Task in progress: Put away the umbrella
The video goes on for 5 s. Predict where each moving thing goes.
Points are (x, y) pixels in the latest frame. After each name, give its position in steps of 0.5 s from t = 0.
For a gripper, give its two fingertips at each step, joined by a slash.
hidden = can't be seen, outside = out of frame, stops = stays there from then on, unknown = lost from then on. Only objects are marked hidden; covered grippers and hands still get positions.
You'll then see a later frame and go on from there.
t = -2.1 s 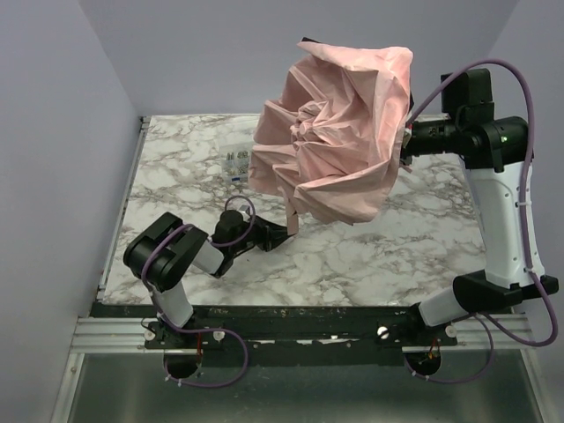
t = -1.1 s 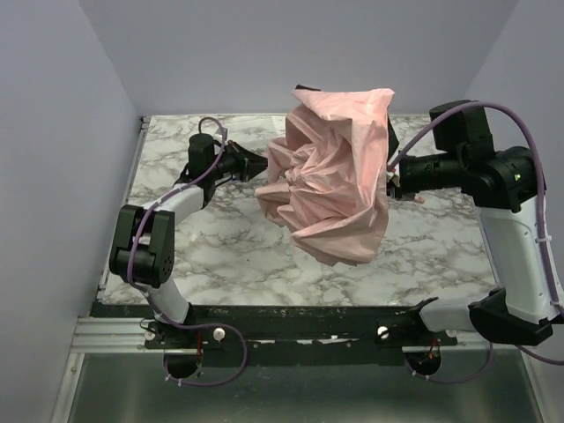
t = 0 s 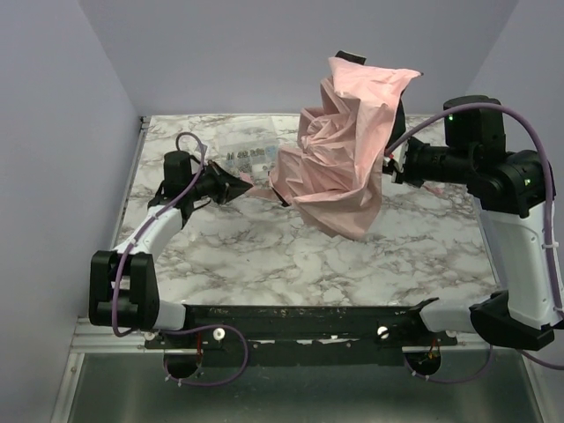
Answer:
pink folding umbrella: (345, 151) (334, 172) (331, 173) (354, 129) (357, 111) (362, 127) (355, 151) (343, 169) (328, 192) (320, 211) (320, 224)
robot's left gripper: (252, 185)/(252, 185) (257, 159)/(257, 159) (292, 159)/(292, 159) (279, 202)/(279, 202) (281, 208)/(281, 208) (264, 186)/(264, 186) (267, 159)/(267, 159) (283, 157)/(283, 157) (289, 156)/(289, 156) (302, 161)/(302, 161) (303, 179)/(303, 179)
robot's right gripper: (377, 166)/(377, 163) (364, 191)/(364, 188) (351, 198)/(351, 195) (377, 142)/(378, 139) (385, 124)/(386, 122) (387, 144)/(388, 142) (379, 168)/(380, 165) (362, 187)/(362, 184) (353, 205)/(353, 203) (348, 223)/(348, 221) (353, 238)/(352, 236)

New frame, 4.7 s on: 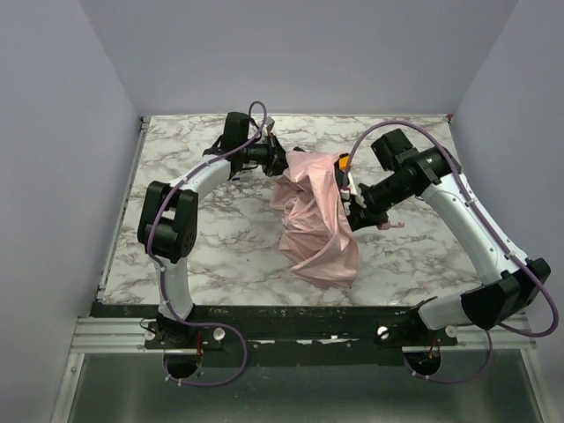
pink folding umbrella: (319, 216) (320, 228) (322, 232) (318, 225) (313, 212) (312, 201) (308, 212) (305, 218) (303, 223) stops
robot's left gripper: (303, 168)/(303, 168) (299, 178)/(299, 178) (289, 164)/(289, 164) (290, 148)/(290, 148) (302, 154)/(302, 154) (306, 156)/(306, 156) (301, 170)/(301, 170) (296, 172)/(296, 172) (301, 154)/(301, 154) (295, 158)/(295, 158) (285, 135)/(286, 133)
robot's right gripper: (349, 227)/(349, 224) (354, 240)/(353, 237) (357, 235)/(356, 233) (355, 239)/(354, 236) (343, 234)/(343, 232) (336, 210)/(336, 208) (335, 218)/(335, 217) (320, 234)/(320, 233) (320, 239)/(320, 238) (319, 243)/(319, 242) (319, 246)/(318, 246)

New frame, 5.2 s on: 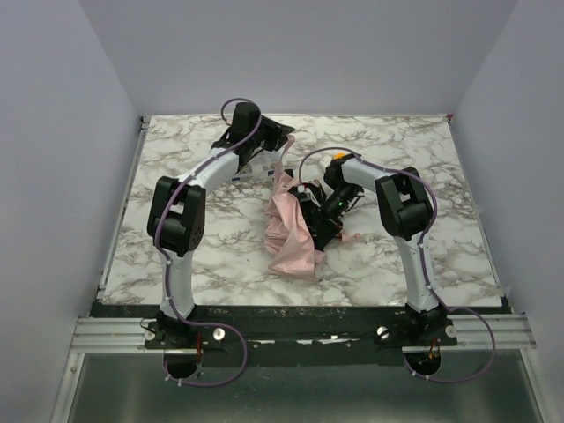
pink folding umbrella: (300, 226) (300, 223) (300, 218) stops
robot's left gripper: (289, 134)/(291, 128) (287, 94)/(295, 78) (230, 143)/(255, 152) (281, 205)/(283, 239) (289, 216)/(286, 245) (292, 214)/(291, 223) (288, 222)/(287, 230) (291, 210)/(292, 231) (276, 189)/(284, 214) (278, 153)/(289, 156) (295, 196)/(303, 198)
robot's right gripper: (318, 247)/(318, 246) (318, 247)/(318, 246) (318, 241)/(318, 241) (317, 239)/(317, 238) (318, 239)/(317, 238) (323, 240)/(321, 234) (340, 216)/(338, 207) (340, 232)/(336, 207) (326, 235)/(319, 207) (287, 222)/(287, 216) (306, 234)/(308, 227)

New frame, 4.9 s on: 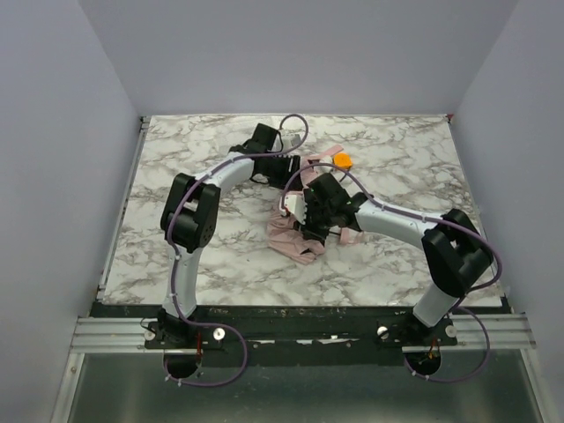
pink folding umbrella: (301, 218) (308, 219) (313, 221) (308, 221) (309, 221) (310, 222) (311, 221) (316, 218) (322, 222) (324, 220) (326, 220)
robot's left gripper: (294, 190)/(303, 191) (294, 217)/(299, 218) (289, 216)/(296, 216) (280, 186)/(291, 184) (273, 198)/(281, 197) (281, 200)/(285, 200) (287, 208)/(290, 208) (300, 223)/(304, 224) (299, 208)/(306, 209) (300, 180)/(307, 180) (291, 204)/(293, 204)
robot's right gripper: (304, 236)/(306, 229) (309, 224)/(311, 217) (317, 239)/(313, 221) (329, 262)/(327, 258) (325, 264)/(323, 260) (325, 272)/(323, 269) (321, 270)/(319, 267) (307, 243)/(307, 239) (320, 270)/(314, 258) (320, 255)/(312, 233) (317, 236)/(318, 228)

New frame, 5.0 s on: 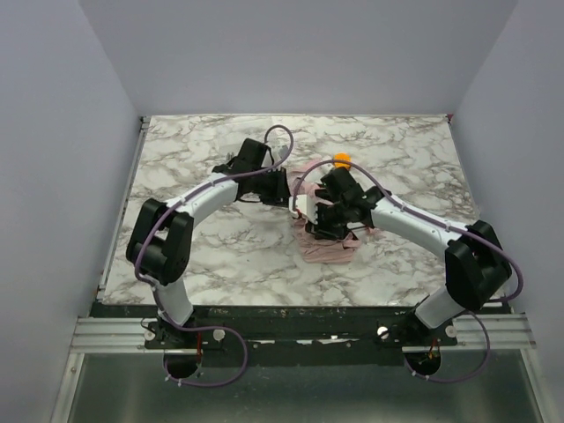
pink folding umbrella: (326, 220) (330, 220) (332, 220) (332, 220) (335, 224) (335, 224) (336, 225) (337, 227) (339, 228) (336, 223) (335, 225)
robot's left gripper: (293, 204)/(295, 204) (254, 188)/(272, 194) (293, 224)/(302, 248) (286, 233)/(297, 253) (284, 204)/(297, 209) (303, 189)/(313, 187) (316, 206)/(324, 205) (318, 219)/(325, 219) (324, 230)/(332, 230) (319, 196)/(331, 195) (306, 207)/(321, 206)
robot's right gripper: (315, 236)/(315, 226) (320, 240)/(320, 234) (318, 219)/(317, 198) (313, 209)/(314, 203) (313, 221)/(313, 199) (340, 256)/(330, 224) (349, 273)/(338, 243) (343, 261)/(337, 239) (339, 249)/(338, 241) (340, 250)/(339, 244) (340, 253)/(338, 248)

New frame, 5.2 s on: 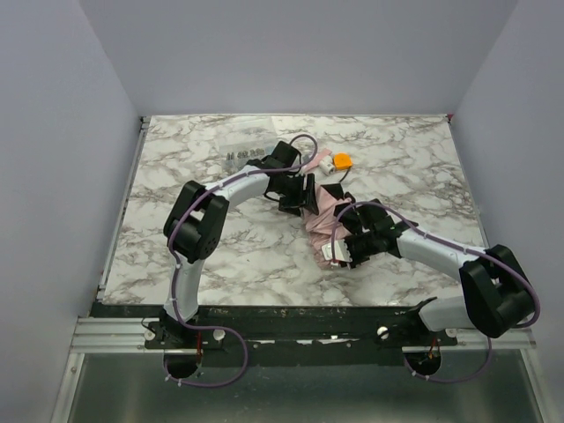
pink folding umbrella: (335, 226) (337, 229) (342, 234) (342, 236) (340, 238) (340, 238) (343, 239) (345, 239) (345, 236) (344, 233) (342, 231)
robot's left gripper: (303, 214)/(318, 212) (314, 222)/(318, 221) (327, 242)/(327, 242) (323, 237)/(325, 237) (312, 231)/(317, 229) (314, 225)/(321, 222) (314, 230)/(320, 227) (323, 237)/(329, 234) (324, 238)/(329, 235) (324, 240)/(328, 238) (316, 238)/(326, 233)
robot's right gripper: (340, 259)/(338, 253) (339, 260)/(338, 255) (337, 258)/(336, 254) (339, 262)/(336, 254) (346, 275)/(338, 253) (342, 268)/(331, 235) (343, 271)/(333, 242) (340, 269)/(332, 239) (333, 261)/(328, 232) (330, 249)/(328, 235) (334, 254)/(330, 243)

